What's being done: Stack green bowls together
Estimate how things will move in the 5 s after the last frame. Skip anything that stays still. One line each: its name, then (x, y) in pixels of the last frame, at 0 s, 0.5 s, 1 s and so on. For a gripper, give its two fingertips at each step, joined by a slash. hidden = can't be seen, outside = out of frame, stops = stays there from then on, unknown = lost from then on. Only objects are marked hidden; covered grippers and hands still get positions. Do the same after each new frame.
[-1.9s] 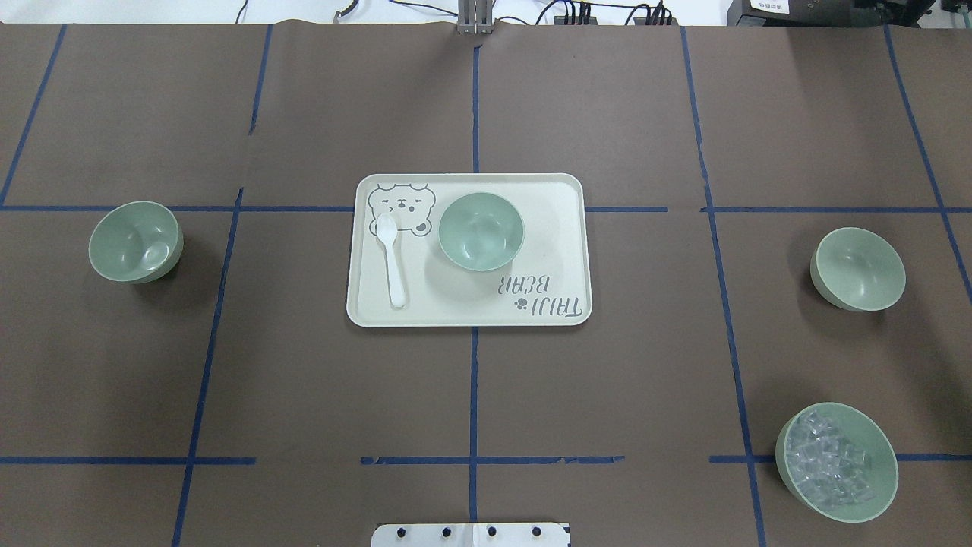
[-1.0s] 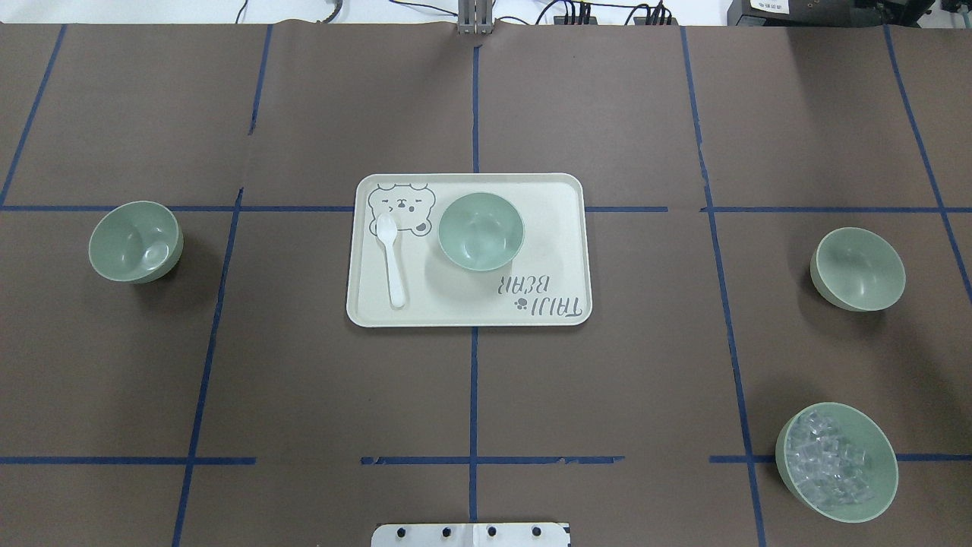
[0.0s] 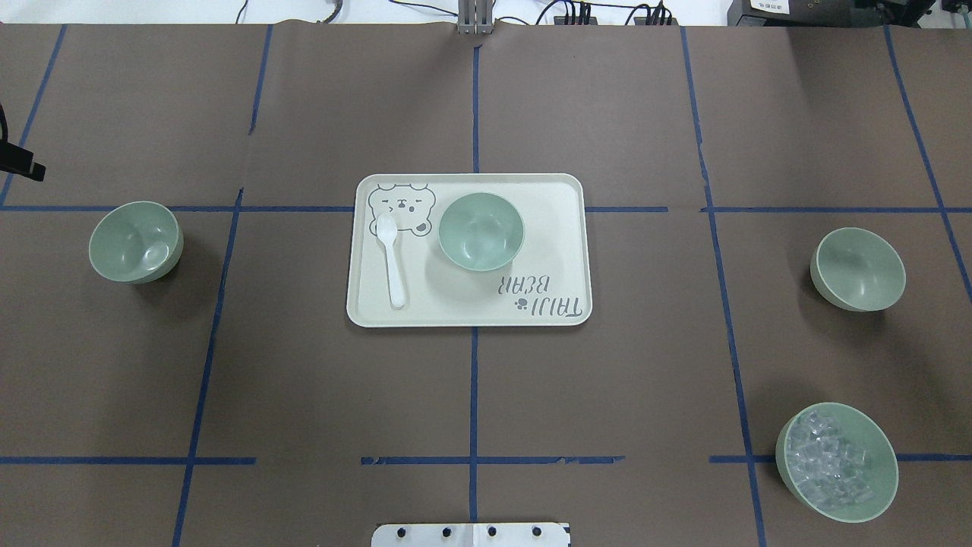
empty green bowl: (135, 242) (135, 242) (141, 238) (205, 191) (269, 144) (388, 139) (473, 185) (482, 213) (479, 221) stops
robot's left gripper: outside/(42, 169) (52, 211)/(95, 211) (87, 232)/(120, 229) (117, 223)/(120, 223) (193, 154)/(195, 154) (350, 138)/(353, 137) (430, 186)/(432, 185) (442, 211)/(444, 210) (437, 216)/(440, 216) (433, 219)/(435, 218) (429, 219)/(441, 218)

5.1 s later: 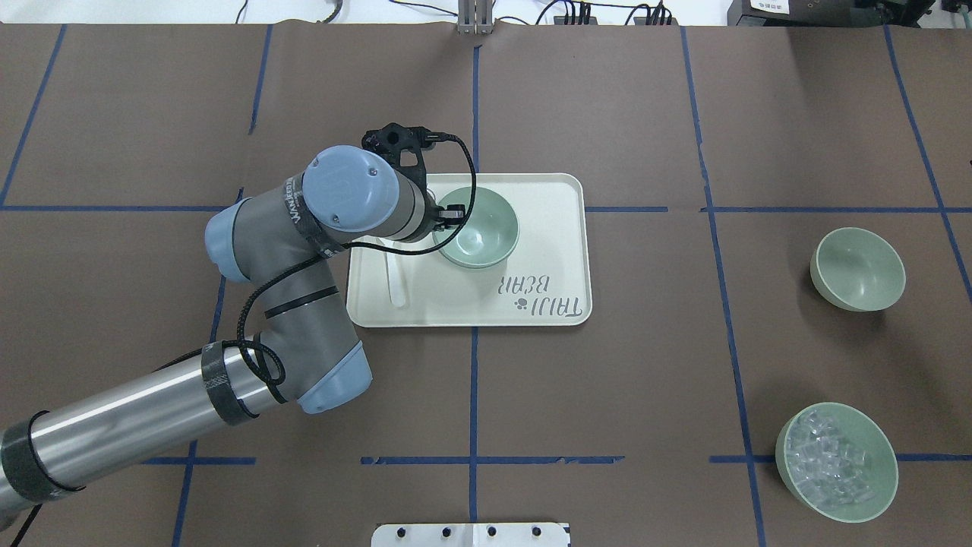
empty green bowl: (858, 269) (858, 269) (858, 269) (858, 269) (858, 269) (857, 269) (778, 229) (604, 202) (527, 215) (480, 231) (475, 231)
robot's left gripper: (428, 218)/(442, 218) (335, 161)/(376, 166) (69, 88)/(125, 113) outside outside outside outside outside outside stops
robot's right gripper: outside (945, 185)/outside (916, 218)/outside (894, 229)/(946, 221) (874, 254)/(918, 248) (893, 264)/(899, 263) (832, 228)/(835, 227) (645, 203)/(648, 203) (534, 217)/(537, 217) (523, 233)/(526, 233) (517, 234)/(520, 235)

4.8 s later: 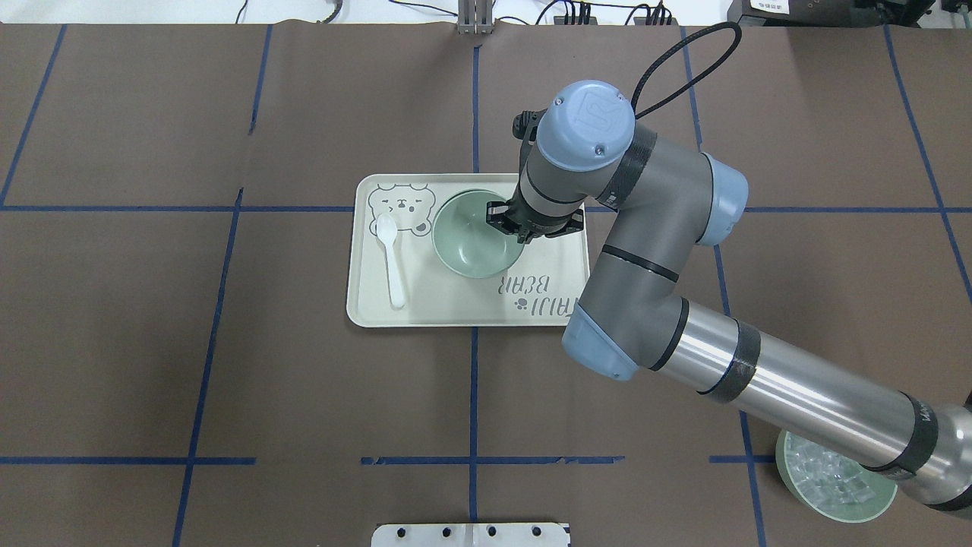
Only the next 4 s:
robot's right gripper: (522, 236)/(524, 236) (513, 231)/(516, 231) (518, 227)/(521, 227) (509, 234)/(533, 236) (585, 159)/(646, 154) (821, 102)/(879, 88) outside outside outside

